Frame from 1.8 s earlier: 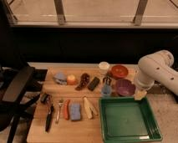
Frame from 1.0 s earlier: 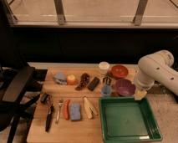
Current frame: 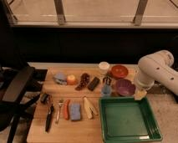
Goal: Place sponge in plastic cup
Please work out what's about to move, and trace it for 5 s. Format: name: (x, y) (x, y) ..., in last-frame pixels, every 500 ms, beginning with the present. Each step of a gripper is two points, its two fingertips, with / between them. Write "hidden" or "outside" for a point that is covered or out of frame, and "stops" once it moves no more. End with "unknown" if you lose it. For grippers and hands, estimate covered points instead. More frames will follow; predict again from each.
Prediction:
robot's right gripper: (137, 100)/(132, 84) (137, 100)/(132, 84) (131, 97)/(124, 82) (111, 98)/(102, 83) (99, 101)/(89, 87) (97, 102)/(86, 89) (83, 106)/(72, 94) (81, 108)/(71, 96) (82, 110)/(73, 99) (81, 114)/(72, 103) (78, 115)/(73, 109)

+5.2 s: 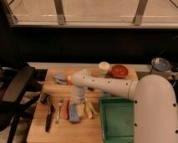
blue sponge: (74, 114) (76, 113) (78, 106) (85, 91) (94, 82) (102, 80) (110, 80) (109, 81) (108, 84) (108, 85) (108, 85)
robot's right gripper: (77, 113)/(74, 110) (77, 109)/(76, 108) (79, 101)/(78, 100) (88, 83)/(88, 82) (93, 78)/(93, 77) (101, 76)/(101, 75) (115, 75)/(114, 73) (114, 75)/(113, 74) (113, 79)/(112, 78) (114, 85)/(111, 76) (114, 88)/(110, 73)

